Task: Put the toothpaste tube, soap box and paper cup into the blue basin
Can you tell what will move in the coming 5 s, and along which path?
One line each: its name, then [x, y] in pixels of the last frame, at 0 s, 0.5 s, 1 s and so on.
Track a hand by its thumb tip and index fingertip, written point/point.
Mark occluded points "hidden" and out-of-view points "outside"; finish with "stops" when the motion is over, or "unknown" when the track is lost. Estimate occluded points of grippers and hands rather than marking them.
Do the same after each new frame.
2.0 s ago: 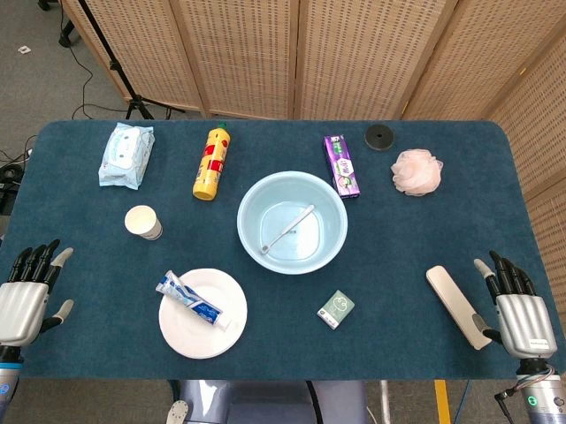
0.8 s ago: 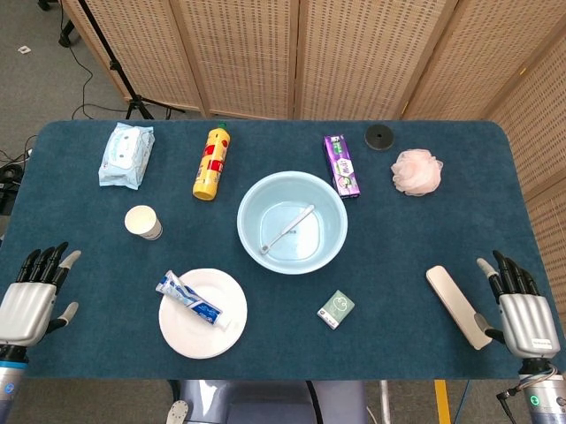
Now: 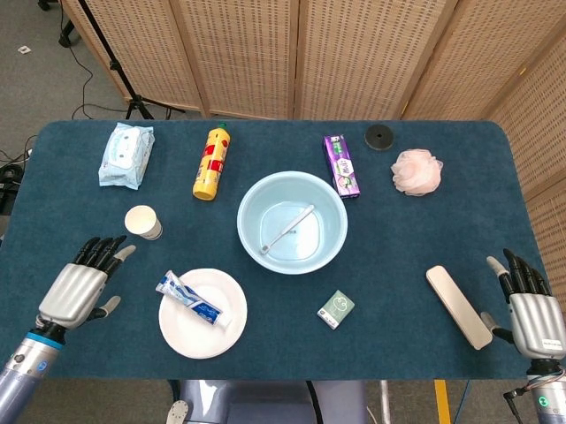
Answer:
blue and white toothpaste tube: [193, 300] [193, 300] [193, 300] [193, 300] [194, 299] [194, 290] [187, 269] [200, 241] [237, 215] [277, 209] [305, 232]
white paper plate: [203, 314] [203, 314] [203, 314] [202, 314] [202, 315] [192, 330] stops
left robot hand: [118, 299]/[134, 247] [148, 304]/[171, 261] [175, 312]/[201, 276] [190, 318]/[213, 286] [194, 313]/[216, 288] [193, 304]/[215, 283] [190, 282]/[212, 261] [201, 256]/[225, 231] [238, 231]/[261, 202] [274, 224]/[298, 193] [280, 239]/[311, 188]
right robot hand: [484, 314]/[489, 258] [484, 313]/[490, 257] [487, 312]/[495, 256] [495, 310]/[506, 254] [498, 311]/[510, 254] [497, 309]/[510, 253] [498, 309]/[511, 253] [495, 308]/[507, 252] [494, 308]/[507, 253] [506, 309]/[521, 255] [504, 309]/[519, 255]

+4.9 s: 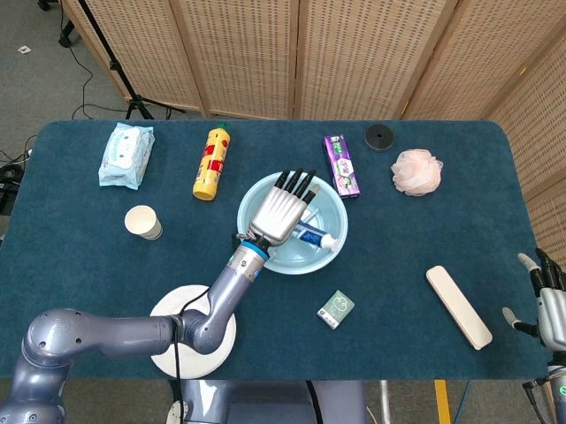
long pink and beige soap box: [459, 307] [459, 307] [459, 307] [459, 307] [459, 307] [459, 307] [459, 307] [463, 308] [465, 320] [461, 314] [462, 305]
left robot hand: [285, 239]/[317, 187] [246, 235]/[269, 190] [157, 269]/[176, 221] [114, 305]/[123, 254] [116, 315]/[125, 265] [119, 317]/[129, 267] [122, 320]/[134, 270] [122, 319]/[134, 269] [122, 318]/[134, 268] stops
right robot hand: [505, 309]/[520, 255] [498, 310]/[510, 255] [484, 314]/[490, 260] [478, 319]/[480, 263] [467, 336]/[462, 279] [454, 329]/[451, 275] [456, 331]/[455, 278] [452, 337]/[451, 284] [455, 326]/[456, 298] [452, 322]/[454, 298] [453, 312]/[455, 289]

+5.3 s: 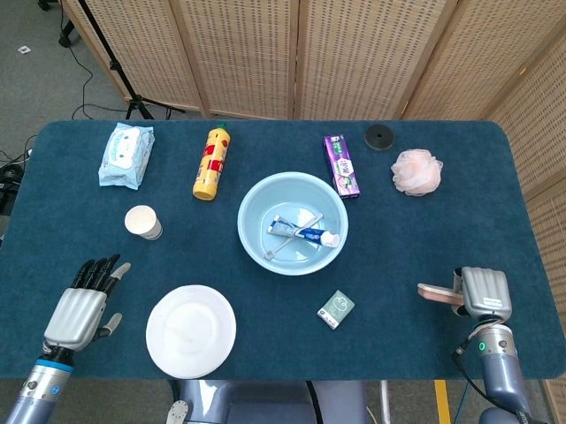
long pink and beige soap box: [463, 299] [440, 267] [404, 231] [358, 223] [329, 229] [311, 217] [303, 209] stops
left robot hand: [119, 315]/[129, 264] [116, 313]/[124, 262] [116, 313]/[124, 263] [117, 314]/[125, 264] [117, 314]/[125, 264] [117, 314]/[126, 264] [119, 314]/[128, 264] [121, 316]/[131, 265] [126, 316]/[136, 267] [130, 310]/[139, 261] [133, 287]/[143, 237]
right robot hand: [454, 306]/[456, 284] [433, 277]/[432, 255] [397, 243]/[393, 222] [350, 236]/[344, 214] [323, 242]/[314, 212] [323, 243]/[314, 204] [354, 247]/[346, 200] [399, 261]/[392, 208] [433, 306]/[432, 252] [444, 326]/[442, 265] [449, 333]/[450, 269]

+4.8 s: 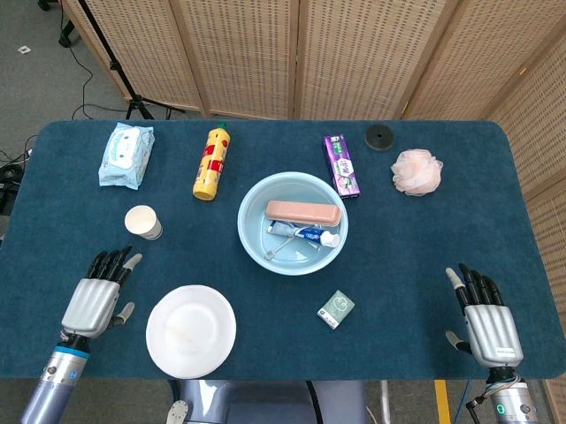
white paper cup: [143, 223] [143, 223] [143, 223] [143, 223] [143, 223] [141, 229] [145, 220] [177, 214] [231, 219] [260, 217] [271, 224]
left robot hand: [132, 305]/[140, 255] [135, 261]/[147, 210] [139, 250]/[153, 203] [130, 246]/[140, 201] [137, 241]/[148, 197] [134, 245]/[144, 209] [138, 235]/[147, 200] [168, 229]/[180, 194] [221, 234]/[237, 198] [249, 233]/[264, 198] [267, 241]/[284, 201]
right robot hand: [448, 333]/[448, 269] [451, 333]/[452, 269] [455, 333]/[457, 269] [455, 334]/[458, 269] [455, 334]/[458, 269] [456, 334]/[459, 269] [456, 334]/[459, 269] [457, 334]/[461, 269] [461, 332]/[469, 267] [471, 329]/[485, 264] [476, 327]/[493, 262]

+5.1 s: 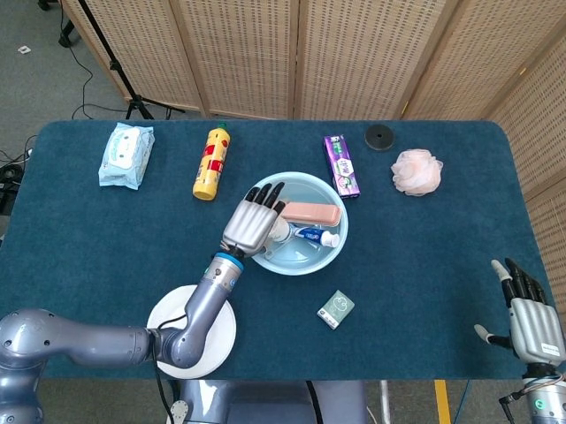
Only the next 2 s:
left robot hand: [269, 244]/[287, 201] [253, 235]/[267, 189] [182, 255]/[195, 206] [127, 290]/[136, 241] [108, 302]/[114, 253]
right robot hand: [477, 327]/[493, 261] [475, 328]/[491, 262] [469, 329]/[480, 264] [459, 335]/[460, 269] [455, 337]/[453, 272]

